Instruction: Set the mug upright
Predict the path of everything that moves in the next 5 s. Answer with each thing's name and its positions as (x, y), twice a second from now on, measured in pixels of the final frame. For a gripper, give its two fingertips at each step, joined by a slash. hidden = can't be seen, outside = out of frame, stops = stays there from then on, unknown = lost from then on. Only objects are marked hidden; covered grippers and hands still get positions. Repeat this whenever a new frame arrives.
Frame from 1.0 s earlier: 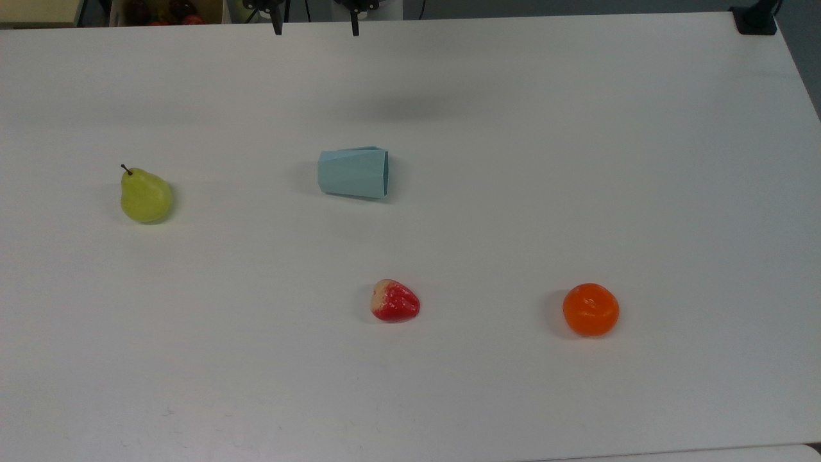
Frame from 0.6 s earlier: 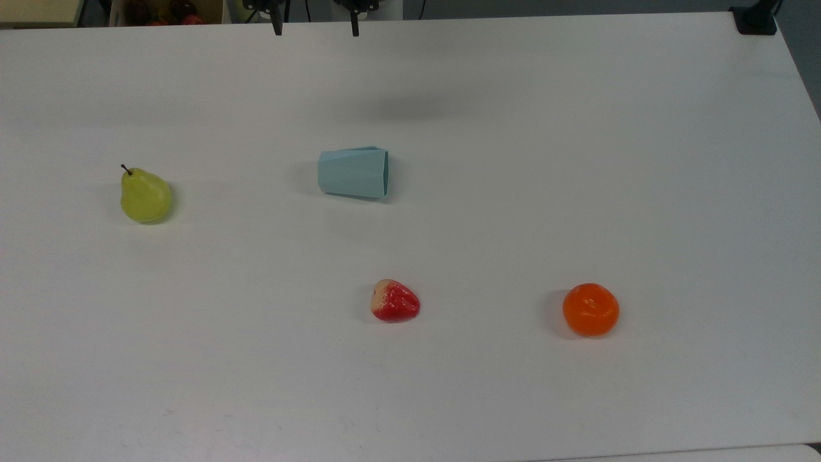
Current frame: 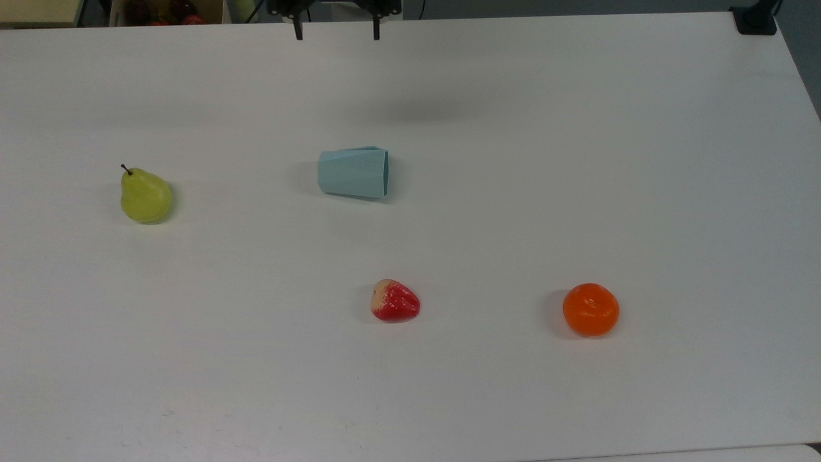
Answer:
teal faceted mug: (354, 172) (354, 172) (354, 172) (354, 172) (354, 172) (354, 172) (353, 169) (351, 163) (352, 146) (396, 160) (434, 177)
black two-finger gripper: (299, 38)/(377, 38) (363, 58)/(430, 73) (377, 99)/(428, 121) (375, 136)/(412, 156) (361, 147)/(396, 167) (349, 153)/(382, 172) (341, 155)/(363, 165) (333, 153)/(346, 154) (329, 138)/(341, 138) (369, 158)/(381, 157) (405, 184)/(419, 182)

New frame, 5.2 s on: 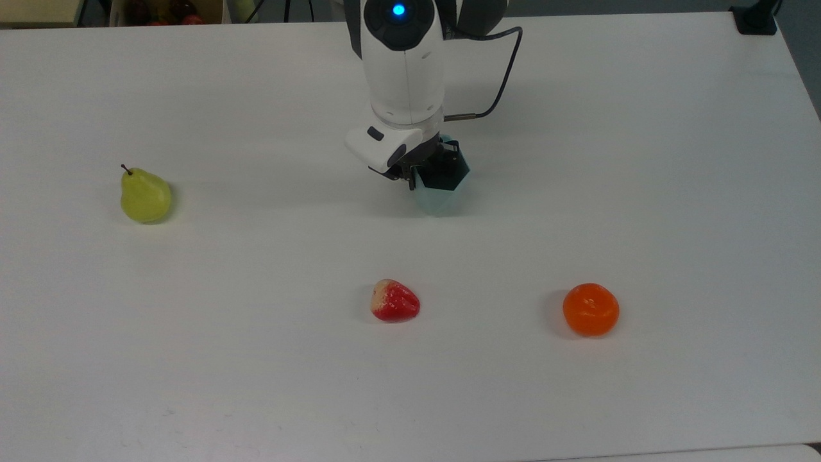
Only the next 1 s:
black two-finger gripper: (412, 189)/(426, 186) (397, 190)/(440, 186) (348, 138)/(417, 136)

